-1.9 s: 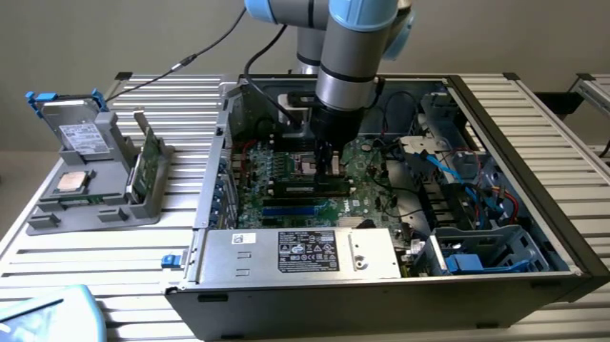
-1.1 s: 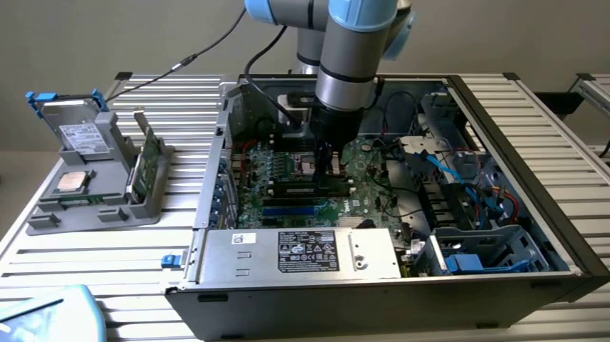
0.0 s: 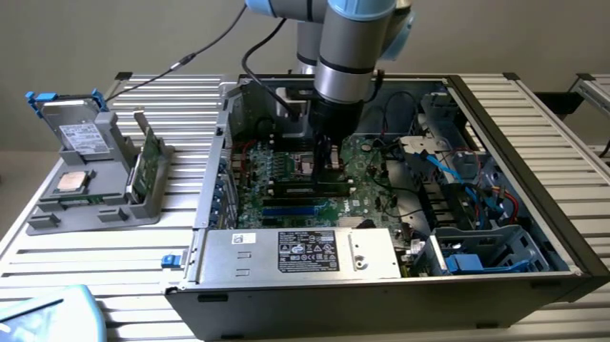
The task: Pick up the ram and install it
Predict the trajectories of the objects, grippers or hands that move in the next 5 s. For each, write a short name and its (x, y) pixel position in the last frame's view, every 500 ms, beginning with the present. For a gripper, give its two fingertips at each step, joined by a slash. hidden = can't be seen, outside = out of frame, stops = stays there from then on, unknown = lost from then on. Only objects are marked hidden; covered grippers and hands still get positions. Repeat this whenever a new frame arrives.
gripper: (317, 178)/(319, 188) (317, 175)/(319, 184) (317, 175)/(319, 183) (318, 179)/(318, 180) (318, 177)/(318, 178) (318, 177)/(318, 178) (318, 177)/(318, 178) (318, 177)/(318, 178) (329, 177)/(329, 177) stops

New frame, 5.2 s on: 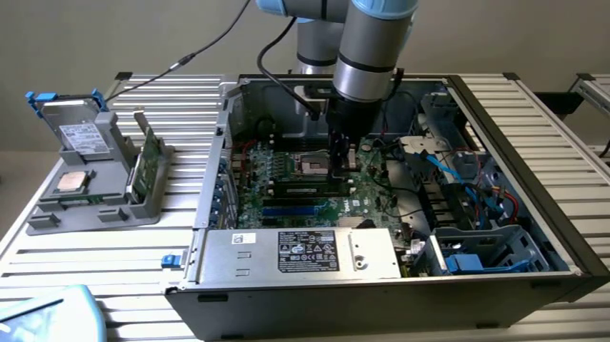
gripper: (332, 181)/(333, 182) (332, 182)/(332, 183) (332, 183)/(332, 183) (332, 183)/(332, 184) (331, 179)/(331, 180) (325, 179)/(325, 179) (319, 179)/(319, 179) (315, 179)/(315, 179) (314, 181)/(314, 181) stops

